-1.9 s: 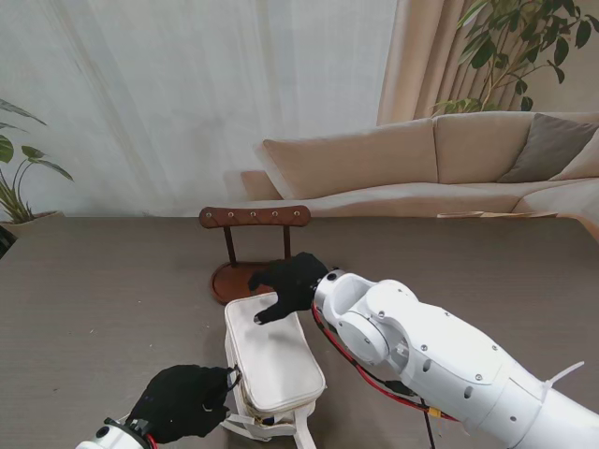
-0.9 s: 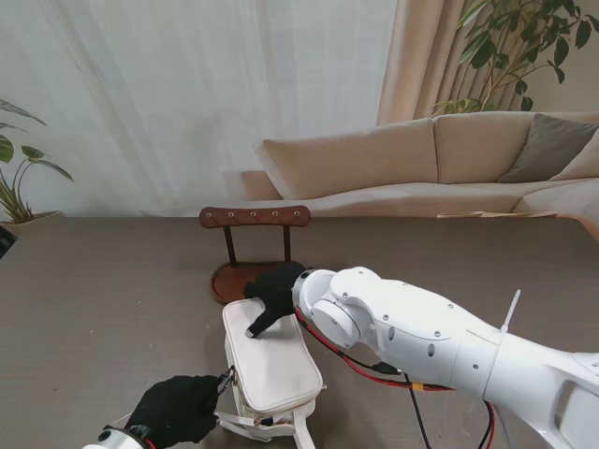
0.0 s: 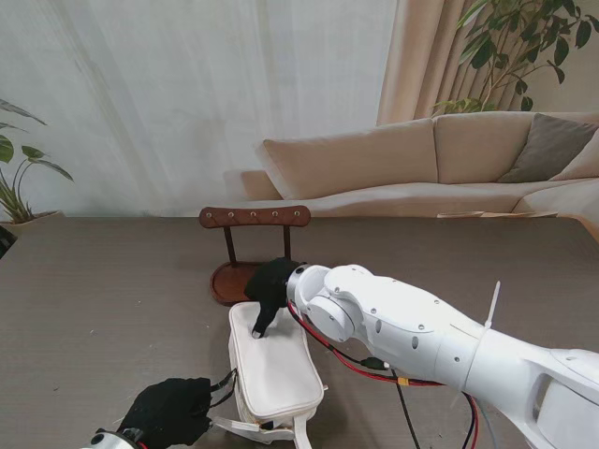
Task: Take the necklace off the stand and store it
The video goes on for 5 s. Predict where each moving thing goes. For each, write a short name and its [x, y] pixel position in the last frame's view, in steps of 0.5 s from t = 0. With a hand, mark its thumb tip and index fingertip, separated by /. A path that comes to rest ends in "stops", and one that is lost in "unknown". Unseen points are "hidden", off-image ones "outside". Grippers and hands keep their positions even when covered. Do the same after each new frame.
small white zippered bag: [275, 369] [281, 368] [288, 362] [292, 360] [295, 359] [300, 354] [303, 350] stops
left hand: [210, 421]/[214, 389] [208, 394]/[214, 367] [236, 367]/[244, 342] [254, 349]/[264, 324] [269, 332]/[279, 309] [279, 315]/[290, 292] [284, 303]/[293, 281] [268, 317]/[278, 293] [246, 342]/[256, 314] [237, 354]/[248, 325] [229, 363]/[239, 333]
right hand: [256, 335]/[248, 297] [267, 333]/[265, 296] [281, 325]/[286, 289] [295, 321]/[298, 288] [307, 318]/[308, 288] [321, 313]/[323, 286] [330, 306]/[334, 282] [319, 320]/[317, 295] [310, 348]/[292, 317] [319, 369]/[284, 321] [323, 378]/[278, 322]

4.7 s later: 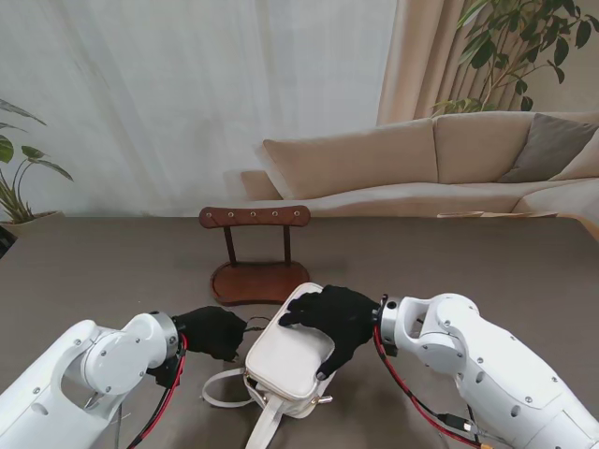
left hand: [234, 358]/[245, 328] [225, 366]/[236, 337] [216, 382]/[229, 350] [204, 402]/[218, 368] [195, 410]/[209, 375] [206, 411]/[220, 375] [228, 410]/[241, 373] [238, 414]/[250, 379] [246, 410]/[260, 378] [255, 409]/[267, 375] [257, 399]/[269, 367]
right hand: [320, 376]/[281, 323] [323, 374]/[277, 321] [321, 365]/[277, 317] [319, 361]/[280, 313] [320, 358]/[282, 311] [322, 356]/[283, 309] [325, 355]/[286, 308] [327, 356]/[290, 308] [320, 347]/[294, 300] [313, 312]/[307, 277] [317, 311]/[319, 280]

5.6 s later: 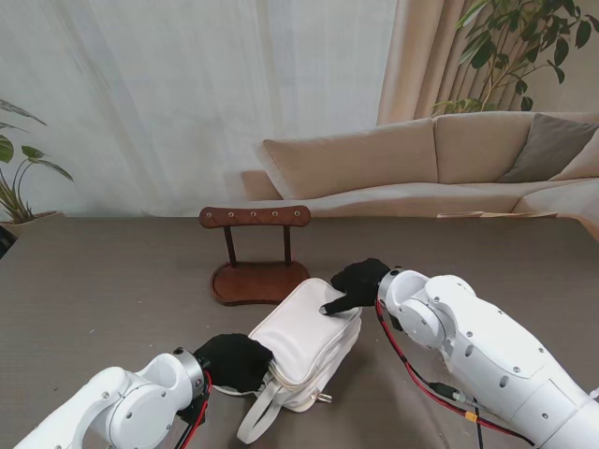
small white zippered bag: [303, 343] [302, 336] [301, 330] [300, 326] [298, 324] stops
left hand: [258, 386]/[271, 356] [254, 362]/[265, 334] [250, 337]/[260, 308] [243, 334]/[254, 303] [238, 338]/[247, 307] [226, 344]/[235, 312] [211, 349]/[221, 318] [208, 365]/[219, 328] [214, 378]/[226, 341] [222, 394]/[235, 355] [241, 397]/[255, 358]
right hand: [322, 311]/[333, 283] [326, 314]/[338, 287] [331, 327]/[344, 296] [335, 335]/[345, 297] [319, 331]/[316, 286] [309, 341]/[293, 295] [305, 358]/[276, 312] [310, 343]/[272, 309] [310, 335]/[272, 307] [310, 325]/[271, 305] [309, 323]/[271, 304]

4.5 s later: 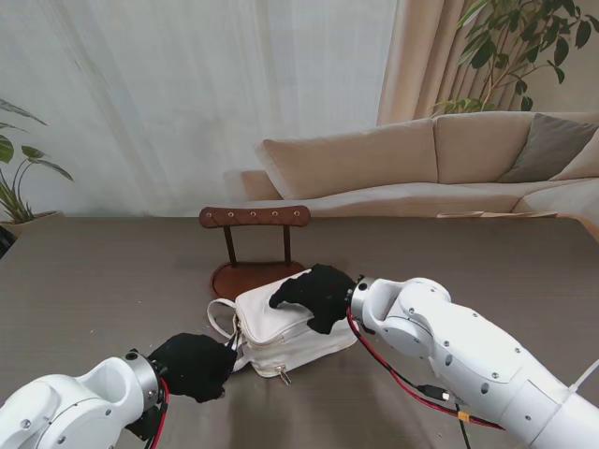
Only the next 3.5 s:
left hand: [222, 394]/[235, 355] [241, 397]/[255, 358] [247, 399]/[261, 360] [234, 403]/[246, 361] [234, 410]/[243, 362] [238, 393]/[245, 352] [243, 369]/[246, 338] [245, 355]/[247, 330]
right hand: [310, 325]/[271, 305] [309, 323]/[271, 304] [308, 322]/[271, 303] [309, 322]/[271, 303] [310, 324]/[272, 304] [310, 330]/[275, 304] [310, 337]/[279, 304] [310, 341]/[282, 304]

